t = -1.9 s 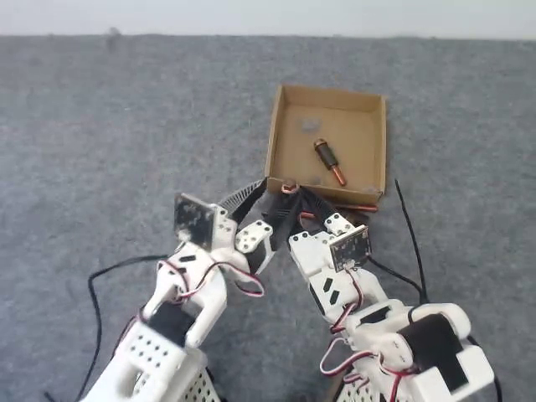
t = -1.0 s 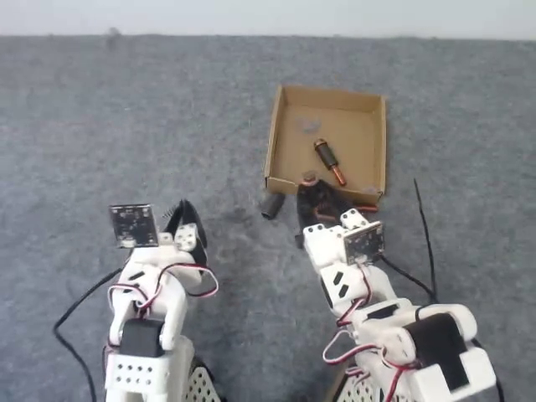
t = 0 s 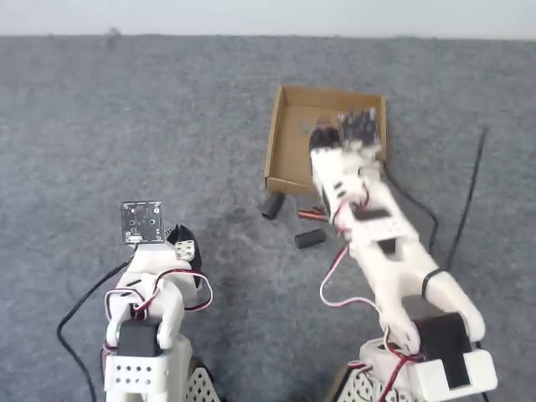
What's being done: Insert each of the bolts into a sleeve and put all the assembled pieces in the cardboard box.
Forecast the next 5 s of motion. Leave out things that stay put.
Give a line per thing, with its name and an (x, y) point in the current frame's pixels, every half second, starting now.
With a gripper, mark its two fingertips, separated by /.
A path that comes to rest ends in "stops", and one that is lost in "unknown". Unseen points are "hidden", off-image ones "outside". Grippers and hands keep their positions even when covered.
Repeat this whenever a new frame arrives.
copper bolt: (327, 134) hidden hidden hidden (358, 157) (350, 159) (344, 163) (344, 163) (344, 163) (344, 163) hidden
black sleeve: (327, 135) hidden hidden hidden (357, 150) (347, 152) (339, 155) (339, 155) (339, 155) (339, 155) hidden
right gripper: (317, 131)/(334, 129) (324, 140)/(342, 136) (331, 148)/(350, 143) (329, 159)/(349, 151) (290, 178)/(309, 168) (265, 199)/(286, 188) (263, 206)/(285, 199) (262, 207)/(283, 203) (264, 210)/(282, 208) (276, 211)/(292, 210) (332, 203)/(348, 203)

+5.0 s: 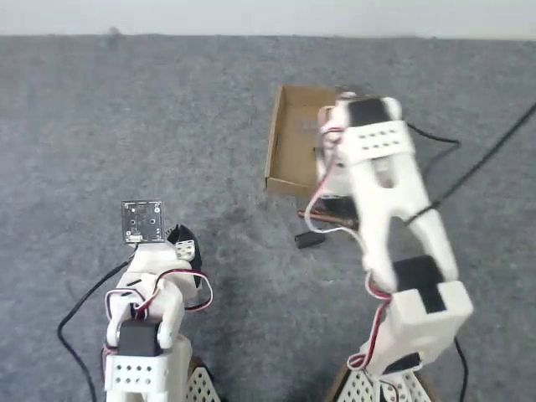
black sleeve: hidden (403, 243) (423, 260) hidden hidden hidden hidden hidden hidden hidden hidden
left gripper: (178, 225)/(182, 225) (178, 225)/(182, 225) (178, 225)/(182, 225) (178, 225)/(182, 225) (178, 225)/(182, 225) (178, 225)/(182, 225) (178, 225)/(182, 225) (177, 231)/(182, 232) (177, 238)/(182, 239) (179, 224)/(184, 225) (226, 200)/(231, 203)
right gripper: (332, 203)/(348, 203) (397, 238)/(413, 242) (431, 255)/(446, 261) (460, 259)/(475, 266) (481, 266)/(494, 275) (486, 268)/(499, 277) (481, 269)/(495, 279) (449, 286)/(464, 294) (448, 283)/(464, 289) stops

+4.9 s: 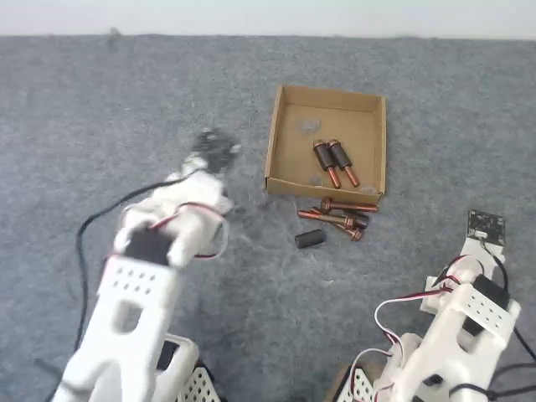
left gripper: (211, 194)/(216, 196) (286, 222)/(291, 229) (321, 220)/(322, 240) (324, 210)/(324, 227) (321, 204)/(322, 218) (318, 199)/(320, 209) (298, 178)/(304, 185) (224, 168)/(233, 171) (161, 189)/(170, 191) (156, 192)/(165, 194) (152, 194)/(161, 196)
right gripper: (446, 283)/(462, 289) (446, 283)/(462, 289) (441, 281)/(457, 286) (439, 280)/(455, 285) (439, 280)/(454, 285) (438, 280)/(454, 285) (438, 281)/(454, 286) (437, 281)/(453, 286) (425, 247)/(441, 250) (403, 191)/(421, 190) (376, 154)/(395, 150)

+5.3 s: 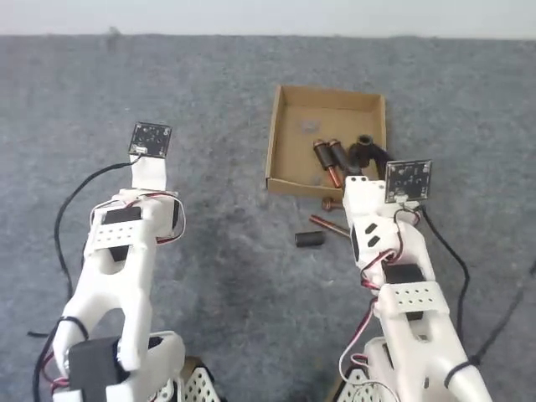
black sleeve: (364, 149) (332, 136) (292, 145) (265, 180) (278, 205) (281, 206) stops
copper bolt: hidden hidden hidden hidden hidden hidden (217, 142) (234, 152) (255, 165) (262, 165) (269, 164)
left gripper: (152, 194)/(161, 196) (152, 194)/(161, 196) (152, 194)/(161, 196) (152, 194)/(161, 195) (152, 192)/(161, 194) (159, 171)/(168, 173) (200, 146)/(212, 144) (227, 151)/(241, 149) (249, 164)/(265, 162) (256, 164)/(272, 163) (264, 163)/(280, 163)
right gripper: (354, 148)/(374, 145) (322, 135)/(342, 131) (282, 144)/(300, 138) (255, 180)/(272, 171) (267, 205)/(286, 196) (270, 205)/(290, 197) stops

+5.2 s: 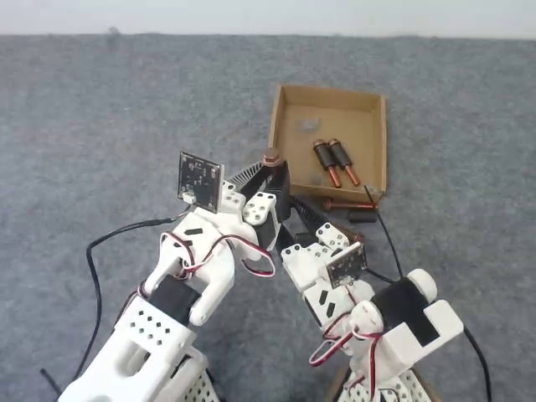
black sleeve: (282, 206) (282, 206) (283, 206) (284, 205) (284, 205) (286, 203) (286, 203) (286, 204) (287, 204) (294, 201) (312, 193)
copper bolt: (272, 164) (269, 164) (269, 168) (274, 181) (279, 192) (286, 194) (285, 198) (285, 201) (287, 202) (294, 200) (312, 191)
left gripper: (267, 163)/(283, 163) (263, 163)/(280, 162) (263, 166)/(280, 166) (267, 179)/(285, 179) (272, 190)/(290, 191) (277, 187)/(301, 195) (270, 180)/(296, 189) (269, 173)/(298, 182) (249, 171)/(281, 177) (200, 168)/(213, 168) (177, 210)/(182, 210)
right gripper: (271, 205)/(291, 197) (271, 205)/(291, 197) (272, 205)/(292, 196) (274, 203)/(293, 195) (274, 203)/(294, 196) (277, 203)/(296, 195) (277, 203)/(296, 195) (276, 203)/(296, 195) (277, 202)/(297, 195) (283, 199)/(303, 192) (301, 190)/(322, 185)

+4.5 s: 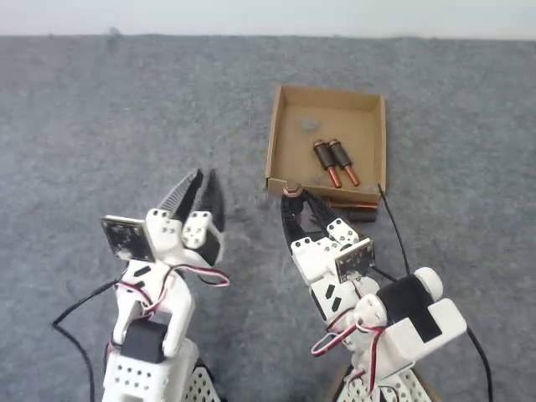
black sleeve: (294, 201) (312, 193) (317, 193) (326, 173) (339, 142) hidden hidden hidden hidden (353, 147) (353, 148)
copper bolt: (294, 200) (312, 191) (317, 190) (326, 169) (343, 137) (368, 132) (360, 157) (358, 157) hidden (356, 155) (356, 156)
left gripper: (200, 168)/(213, 168) (177, 210)/(182, 210) (180, 231)/(185, 231) stops
right gripper: (283, 199)/(303, 192) (301, 190)/(322, 185) (307, 190)/(327, 185) (317, 173)/(337, 168) (335, 142)/(354, 137) (363, 132)/(380, 128) (349, 152)/(368, 147) (352, 144)/(374, 139) (331, 178)/(345, 163) (302, 222)/(312, 205) (301, 239)/(306, 219)

